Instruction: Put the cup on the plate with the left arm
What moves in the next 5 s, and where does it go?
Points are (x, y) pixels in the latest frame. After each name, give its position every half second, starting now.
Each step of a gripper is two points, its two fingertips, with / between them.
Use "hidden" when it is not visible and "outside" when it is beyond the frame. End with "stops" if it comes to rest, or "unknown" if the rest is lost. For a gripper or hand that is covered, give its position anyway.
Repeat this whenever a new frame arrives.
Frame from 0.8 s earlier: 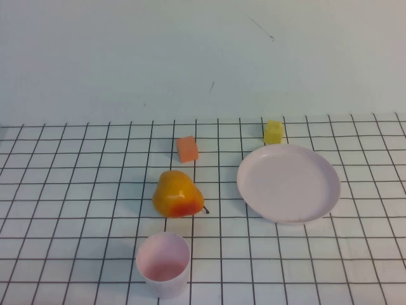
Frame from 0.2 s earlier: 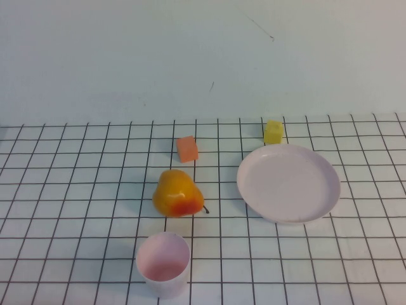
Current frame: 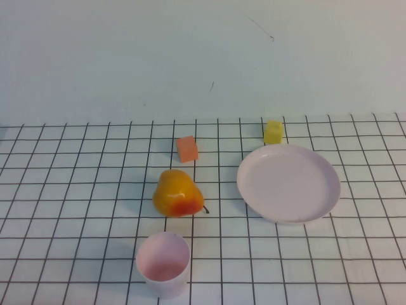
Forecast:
pink cup: (164, 265) (164, 265) (164, 265) (164, 265) (164, 265) (164, 265) (164, 265) (164, 265) (169, 270) (174, 274) (214, 241)
robot's left gripper: outside outside outside outside outside outside (86, 180)/(87, 180) (120, 199)/(138, 208) (130, 228)/(158, 244) (149, 267)/(152, 269) (240, 206)/(240, 207)

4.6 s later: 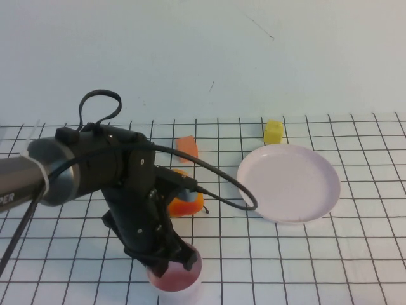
pink cup: (175, 275) (223, 233) (272, 190) (291, 170) (292, 165) stops
robot's left gripper: (157, 270)/(158, 271) (252, 192)/(252, 192) (274, 168)/(274, 168) (262, 153)/(285, 163) (247, 19)/(254, 22) outside (84, 41)/(84, 41) (144, 178)/(144, 178) (119, 143)/(119, 143) outside outside

